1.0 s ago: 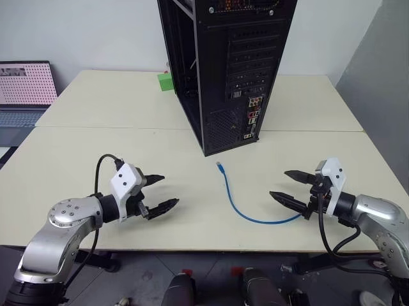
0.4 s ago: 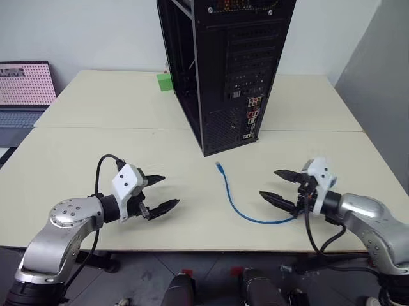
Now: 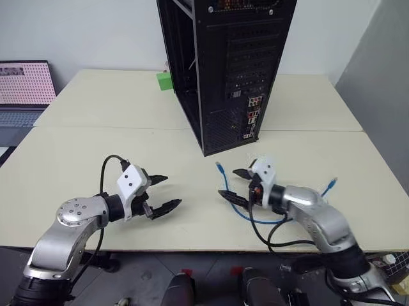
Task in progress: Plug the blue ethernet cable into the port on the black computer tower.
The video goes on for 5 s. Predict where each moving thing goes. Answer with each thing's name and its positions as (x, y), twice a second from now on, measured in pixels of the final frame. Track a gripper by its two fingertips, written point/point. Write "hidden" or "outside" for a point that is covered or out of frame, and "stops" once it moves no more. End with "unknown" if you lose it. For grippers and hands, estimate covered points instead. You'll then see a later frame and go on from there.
blue ethernet cable: (272, 207) (272, 207) (279, 202) (280, 203) (281, 204) (281, 204) (281, 205) (283, 207) (288, 210) stops
left gripper: (169, 178)/(182, 200) (169, 178)/(183, 201) (173, 176)/(186, 199) (184, 179)/(193, 202) (194, 182)/(199, 206) (197, 187)/(200, 199) (199, 190)/(201, 196) (204, 189)/(206, 196) (213, 187)/(211, 194) (215, 185)/(213, 193) (218, 182)/(214, 191)
right gripper: (232, 171)/(218, 191) (226, 173)/(215, 184) (225, 175)/(223, 178) (223, 182)/(222, 185) (222, 189)/(220, 192) (221, 190)/(220, 193) (220, 190)/(219, 195) (225, 186)/(222, 199) (230, 181)/(226, 201) (226, 185)/(223, 197) (222, 189)/(220, 194)

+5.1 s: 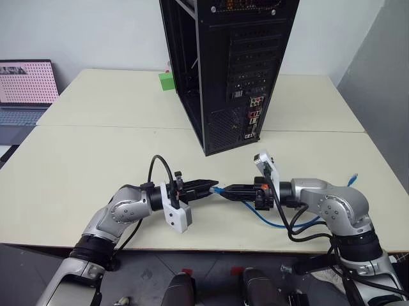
blue ethernet cable: (291, 211) (296, 207) (302, 192) (304, 182) (304, 179) (304, 178) (305, 178) (305, 178) (303, 177) stops
left gripper: (219, 182)/(215, 191) (211, 175)/(212, 193) (208, 159)/(224, 175) (210, 151)/(232, 161) (209, 149)/(232, 159) (210, 148)/(233, 159) stops
right gripper: (221, 189)/(220, 193) (236, 173)/(235, 176) (255, 140)/(253, 142) (260, 123)/(257, 125) (258, 120)/(255, 122) (257, 118)/(254, 120) (258, 118)/(254, 120) (258, 117)/(255, 120) (256, 116)/(253, 119) (253, 115)/(250, 117) (254, 114)/(248, 117)

